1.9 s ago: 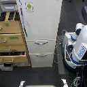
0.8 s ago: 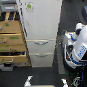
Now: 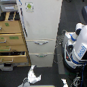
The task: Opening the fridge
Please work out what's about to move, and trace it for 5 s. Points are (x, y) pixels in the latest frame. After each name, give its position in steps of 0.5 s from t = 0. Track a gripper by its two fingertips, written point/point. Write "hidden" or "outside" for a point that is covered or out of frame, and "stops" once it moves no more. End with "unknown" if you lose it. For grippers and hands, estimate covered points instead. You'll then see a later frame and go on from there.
robot's right gripper: (36, 66)/(40, 73) (38, 53)/(42, 59) (36, 43)/(42, 47) (31, 37)/(37, 39) (27, 33)/(34, 34) (24, 30)/(31, 31) (21, 28)/(28, 29) (22, 27)/(28, 28) (21, 26)/(28, 27) (19, 26)/(26, 27) (20, 24)/(26, 25)

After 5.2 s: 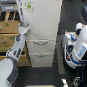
white fridge door: (40, 17) (40, 17) (40, 17) (40, 17) (40, 18) (40, 18) (39, 19) (39, 21) (39, 22) (44, 27) (56, 31)
robot's right gripper: (21, 24)/(27, 25) (22, 25)/(27, 26) (23, 26)/(26, 27) (23, 26)/(25, 27) (23, 27)/(25, 27) (23, 28)/(25, 28) (24, 32)/(25, 33) (23, 34)/(25, 35) (23, 38)/(25, 39) (17, 63)/(17, 63) outside

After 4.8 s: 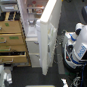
white fridge door: (48, 30) (66, 32) (69, 31) (72, 30) (74, 29) (75, 28) (76, 27) (77, 25) (78, 25) stops
robot's right gripper: (7, 85)/outside outside (12, 57)/(14, 68) (35, 47)/(39, 55) (50, 44)/(54, 51) (63, 42)/(68, 49) (77, 43)/(81, 52) (84, 46)/outside (82, 51)/(86, 59) (78, 48)/(82, 56) (71, 42)/(75, 52)

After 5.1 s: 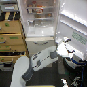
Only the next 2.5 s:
robot's right gripper: (68, 41)/(72, 51) (59, 40)/(64, 52) (53, 40)/(59, 52) (44, 42)/(50, 51) (36, 48)/(42, 55) (25, 60)/(31, 64)

